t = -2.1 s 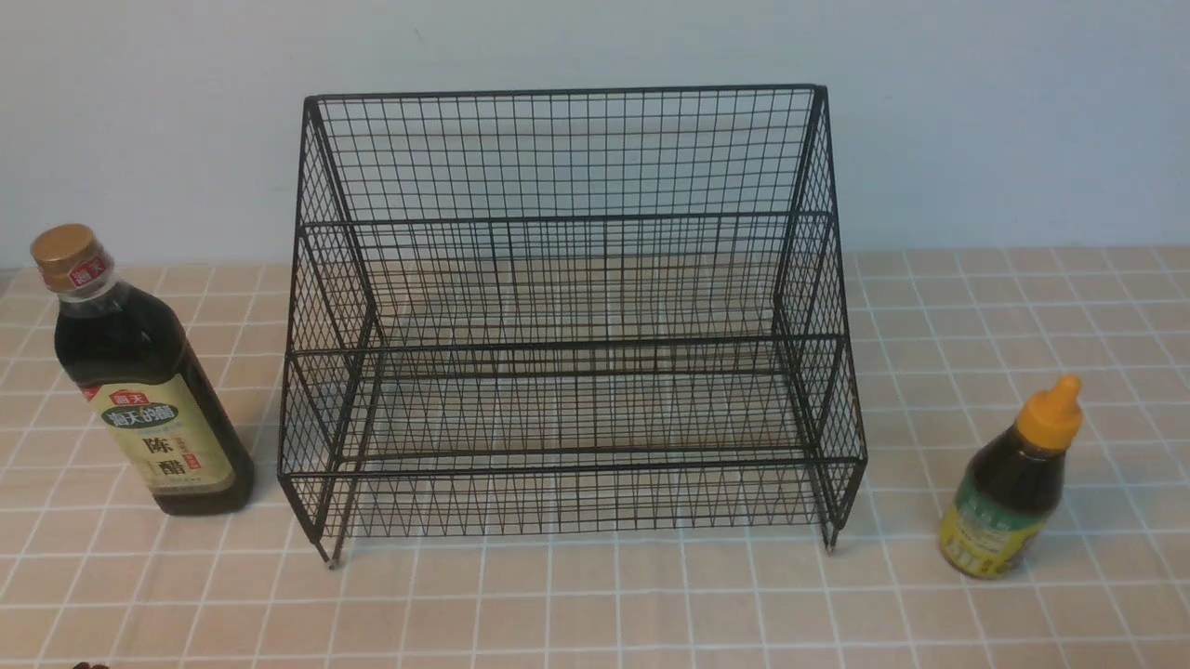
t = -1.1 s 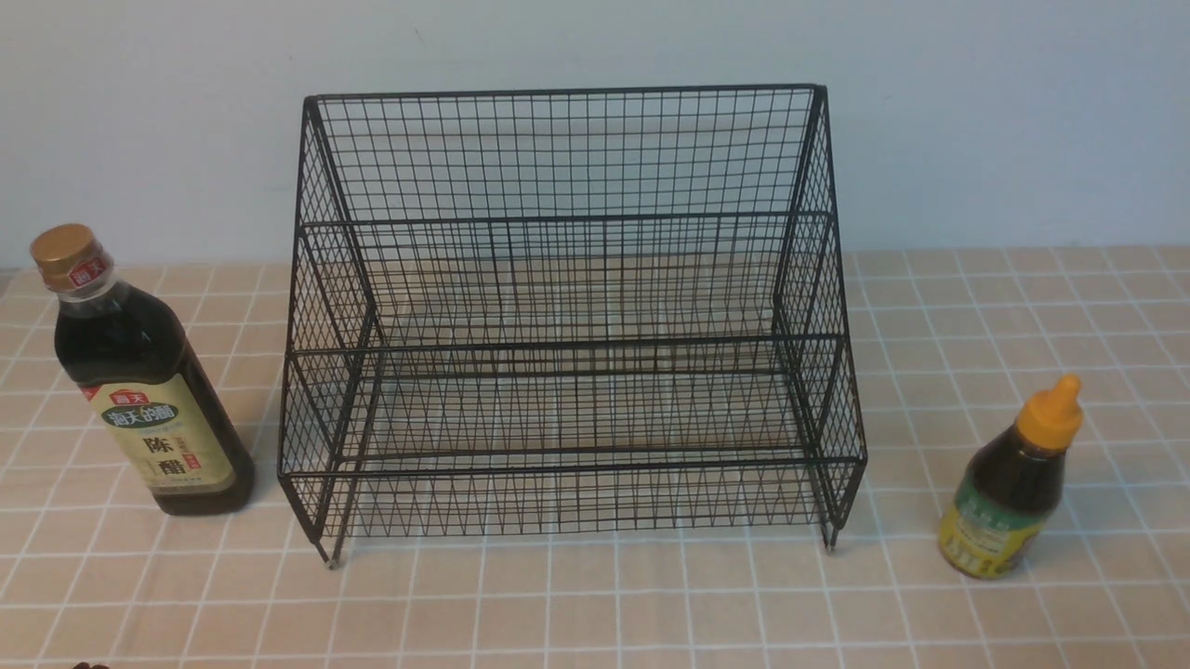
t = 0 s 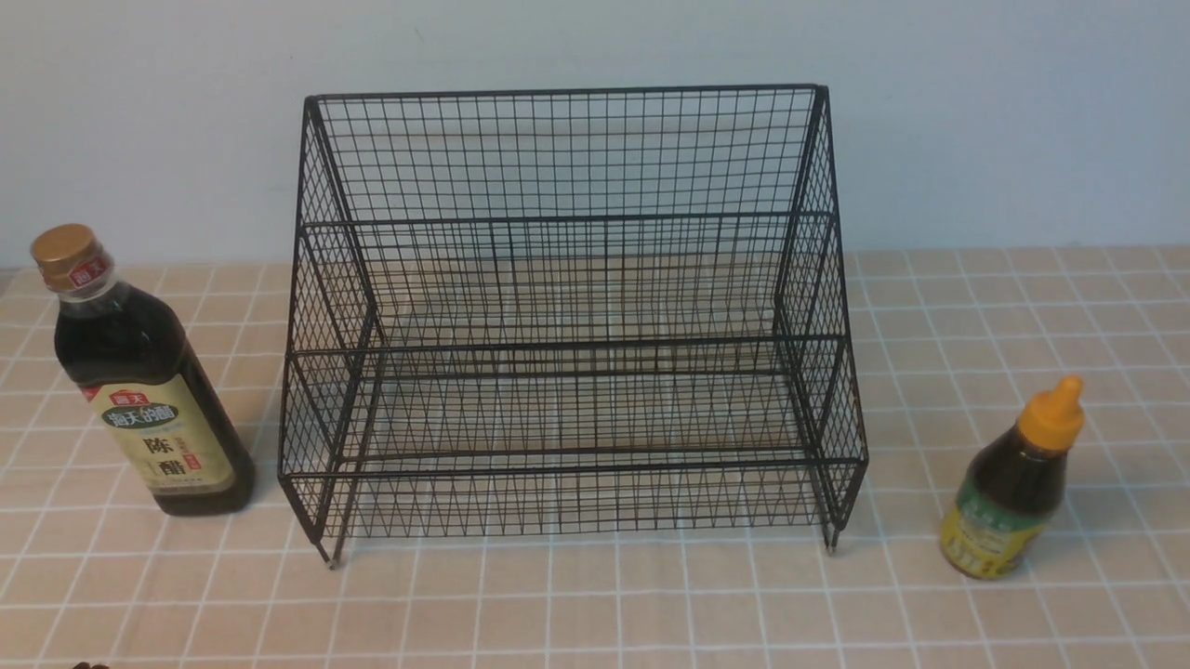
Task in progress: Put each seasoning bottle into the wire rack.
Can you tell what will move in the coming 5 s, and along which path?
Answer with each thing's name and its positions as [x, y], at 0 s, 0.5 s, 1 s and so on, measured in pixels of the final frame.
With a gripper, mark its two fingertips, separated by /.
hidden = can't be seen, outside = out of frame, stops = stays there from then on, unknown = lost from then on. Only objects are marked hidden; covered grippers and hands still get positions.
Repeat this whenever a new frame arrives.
small sauce bottle with orange cap: [1006, 487] [1006, 487] [1006, 487] [1006, 487] [1051, 331] [859, 310] [771, 353] [759, 417] stops
robot's right gripper: outside outside [1019, 391]/[1119, 378] [1009, 438]/[1058, 430] [1058, 269]/[1114, 256] [847, 222]/[896, 200] [751, 289]/[794, 272] [742, 366]/[782, 345] [808, 230]/[900, 191] outside outside

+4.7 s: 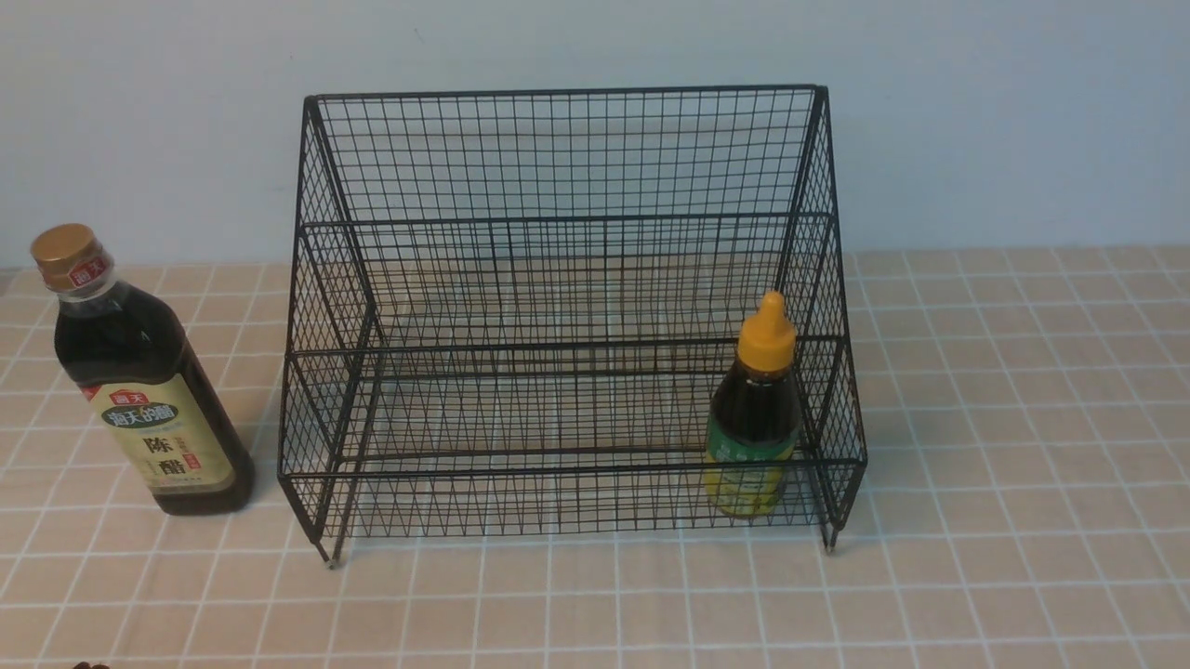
robot's left gripper: outside outside outside outside outside outside outside outside [250, 429]/[258, 431] [123, 558]/[123, 558] [7, 235]/[42, 240]

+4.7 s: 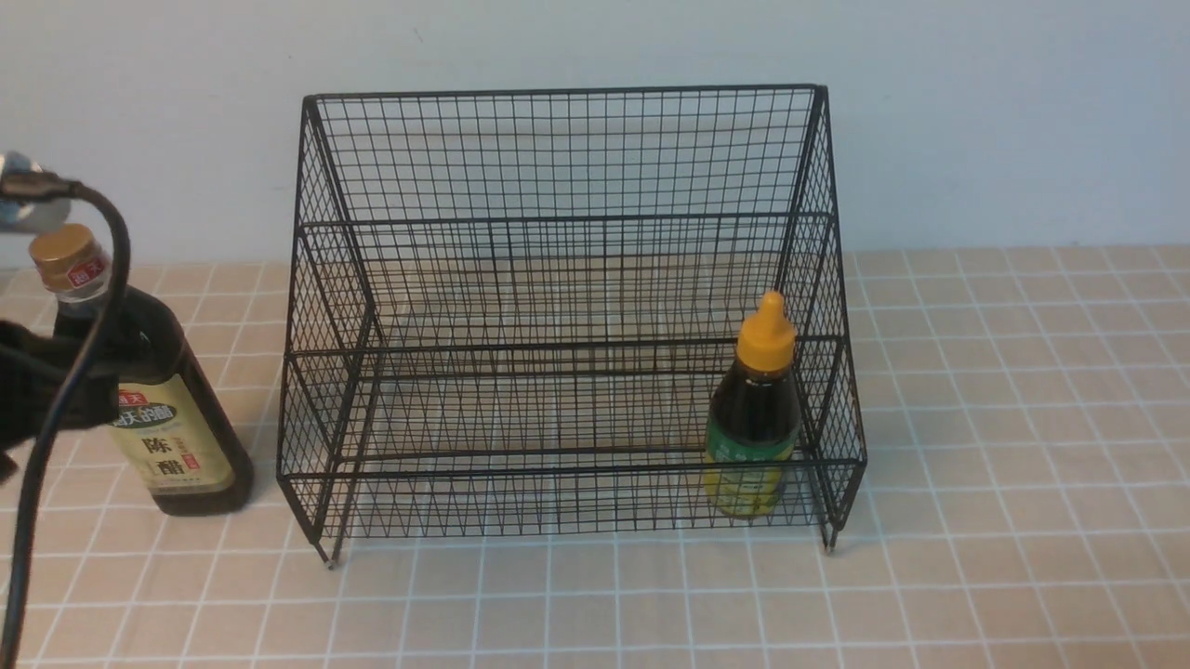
tall dark vinegar bottle: [147, 383] [147, 383] [147, 383] [122, 367] [61, 327] [58, 143] [268, 141] [334, 216] [400, 292] [409, 286] [409, 286]
robot's left gripper: [83, 353]/[83, 353] outside/[58, 175] [42, 209]/[158, 221] [89, 266]/[159, 271] [2, 146]/[67, 151] outside outside [331, 14]/[382, 14] [394, 150]/[438, 159] [367, 104]/[433, 116] outside

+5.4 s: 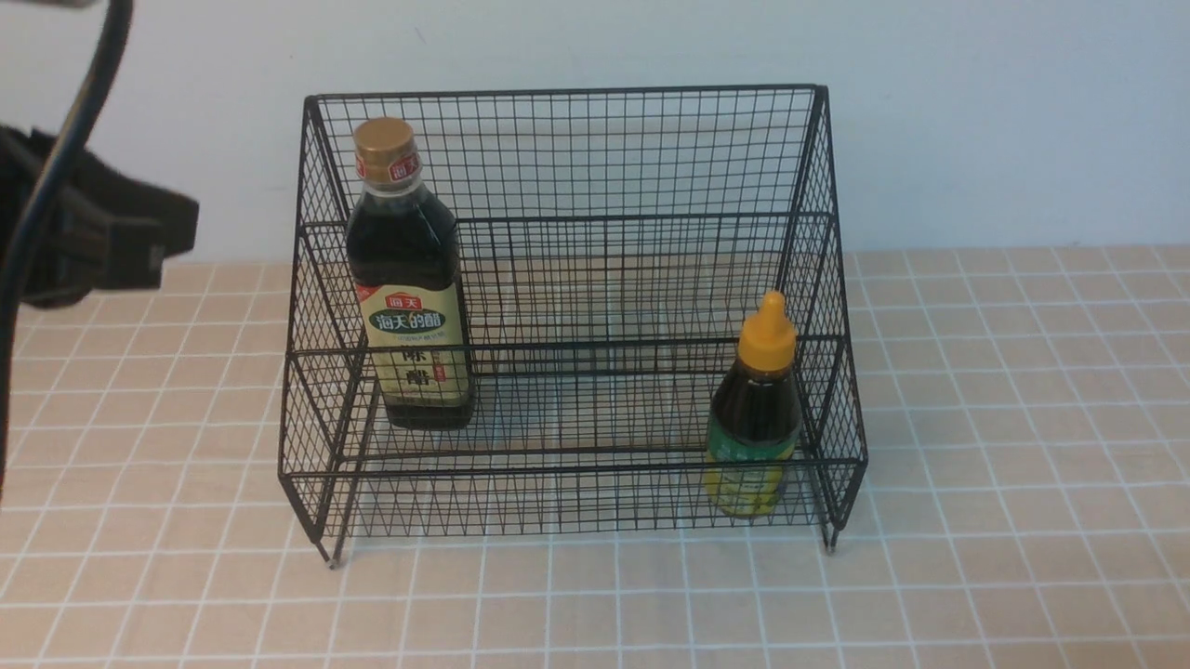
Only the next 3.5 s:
robot's left gripper: [190, 216]/[190, 216] [139, 427]/[139, 427] outside [14, 619]/[14, 619] outside stops

